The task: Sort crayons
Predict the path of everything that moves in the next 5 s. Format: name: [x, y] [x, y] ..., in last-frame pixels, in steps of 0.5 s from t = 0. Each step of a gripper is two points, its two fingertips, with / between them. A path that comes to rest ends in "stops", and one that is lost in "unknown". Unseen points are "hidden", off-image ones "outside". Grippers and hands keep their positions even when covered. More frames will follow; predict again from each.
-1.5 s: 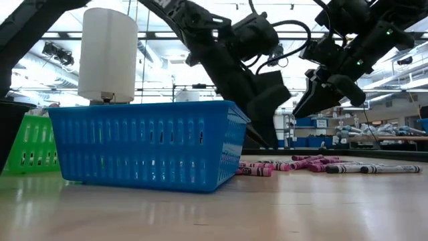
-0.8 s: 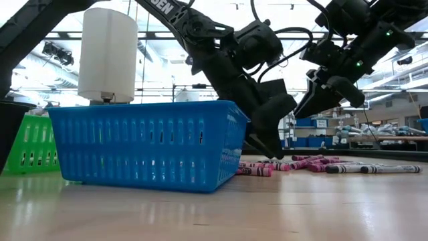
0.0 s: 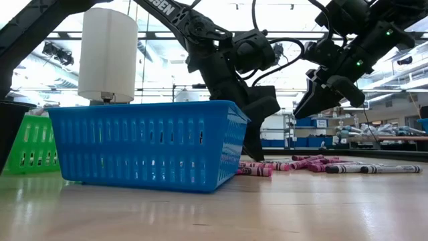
white crayon: [275, 162] [246, 126] [217, 90] hidden hidden hidden hidden hidden hidden hidden hidden
robot's left gripper: [255, 166]/[255, 166] [223, 140]/[224, 140] [189, 87]/[189, 87] [154, 105]/[153, 105] [156, 110]/[149, 107] [196, 108]/[192, 111] [217, 127]/[211, 130] [239, 133]/[235, 134] [248, 143]/[246, 144] [241, 154]/[238, 156] [247, 148]/[245, 150]
robot's right gripper: [296, 117]/[295, 115] [295, 116]/[294, 114] [294, 115]/[293, 114] [293, 114]/[291, 112] [293, 114]/[291, 113] [289, 111]/[288, 109] [274, 97]/[274, 96] [279, 105]/[278, 105] stops

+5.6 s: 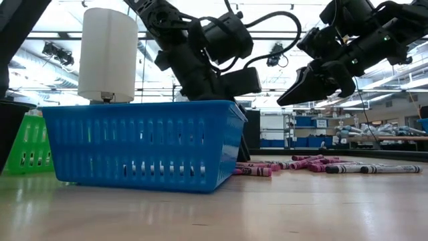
pink crayon: [254, 167] [256, 162] [258, 156] [223, 120] [172, 85] [96, 88] [116, 88] [158, 72] [205, 53] [260, 84] [296, 103]
robot's left gripper: [248, 162]/[245, 165] [241, 165]/[238, 167] [236, 163]/[236, 163] [224, 99]/[223, 99] [125, 82]/[125, 82] [65, 76]/[64, 75] [97, 83]/[96, 83] [143, 65]/[142, 64] [176, 55]/[176, 54] [244, 92]/[245, 92] [276, 109]/[277, 107]
robot's right gripper: [278, 103]/[277, 103] [278, 103]/[277, 102] [278, 103]/[277, 102] [278, 103]/[277, 102] [278, 103]/[277, 103] [279, 104]/[278, 104] [278, 103]/[277, 102] [279, 105]/[278, 104] [279, 104]/[278, 104] [283, 105]/[282, 104] [290, 101]/[289, 101]

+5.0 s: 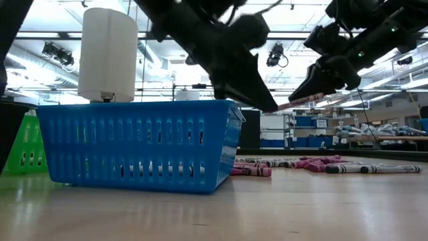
pink crayon: [296, 103] [324, 94] [335, 102] [376, 84] [370, 80] [334, 86] [298, 92] [288, 91] [295, 87] [310, 85] [337, 89]
robot's left gripper: [276, 109]/[277, 107] [307, 97]/[309, 96] [315, 107]/[317, 105] [358, 95]/[360, 92] [344, 103]/[346, 102] [257, 102]/[257, 102] [262, 95]/[263, 95] [275, 86]/[276, 87] [281, 83]/[283, 83] [276, 84]/[281, 86] [256, 92]/[257, 96]
robot's right gripper: [290, 101]/[289, 101] [298, 104]/[299, 102] [301, 95]/[302, 94] [310, 82]/[311, 82] [308, 79]/[307, 80] [322, 77]/[319, 80] [314, 85]/[305, 86] [307, 87]/[299, 87] [308, 92]/[306, 92] [318, 98]/[316, 98] [358, 110]/[356, 111]

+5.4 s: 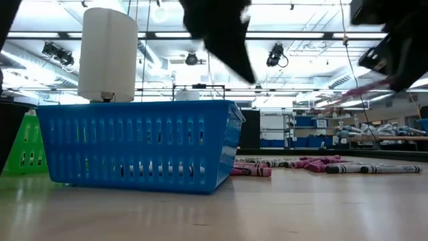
robot's left gripper: [253, 77]/[256, 79] outside outside outside outside outside [321, 15]/[332, 4] [319, 20]/[329, 9] [287, 70]/[295, 65] [241, 106]/[246, 108] [259, 88]/[268, 87]
robot's right gripper: [404, 87]/[400, 89] outside outside outside outside outside outside outside [379, 67]/[369, 72] [294, 94]/[290, 96] [265, 106]/[262, 108]

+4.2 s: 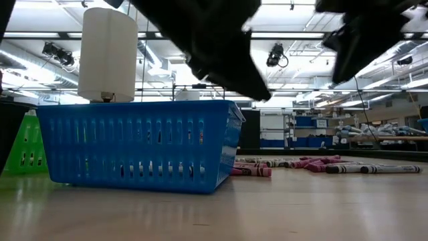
robot's left gripper: [261, 98]/[268, 98] [253, 96]/[260, 96] [262, 60]/[269, 57] [230, 85]/[237, 82] [234, 106]/[242, 103] [239, 136]/[248, 135] [236, 145]/[245, 145] [227, 150]/[240, 149] [226, 143]/[238, 143] [238, 143]/[252, 141] [241, 158]/[253, 158]
robot's right gripper: [339, 83]/[332, 85] [274, 90]/[271, 92] [260, 122]/[257, 124] [264, 103]/[261, 106] [294, 101]/[292, 103] [294, 100]/[293, 101] [291, 99]/[290, 99] [291, 103]/[289, 103] [290, 102]/[288, 101] [291, 106]/[290, 105] [290, 107]/[289, 106]

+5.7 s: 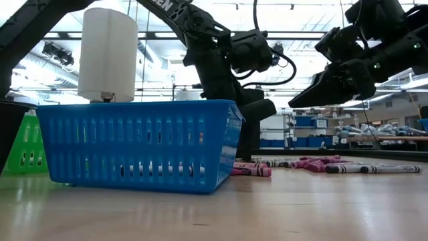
black crayon: [243, 161] [243, 160] [238, 142] [229, 112] [215, 91] [196, 78] [168, 72] [134, 69] [107, 68] hidden hidden
robot's left gripper: [237, 170]/[245, 172] [240, 166]/[240, 167] [242, 141]/[242, 141] [229, 116]/[229, 116] [217, 88]/[217, 88] [197, 81]/[197, 81] [188, 61]/[188, 61] [144, 57]/[144, 57] [89, 80]/[89, 80] [54, 124]/[54, 124] [57, 152]/[57, 152]
robot's right gripper: [290, 105]/[289, 105] [291, 106]/[290, 106] [292, 109]/[291, 108] [293, 109]/[292, 108] [296, 108]/[294, 108] [298, 108]/[296, 108] [299, 107]/[296, 107] [302, 104]/[299, 105] [308, 99]/[304, 101] [305, 99]/[303, 100] [290, 91]/[290, 92]

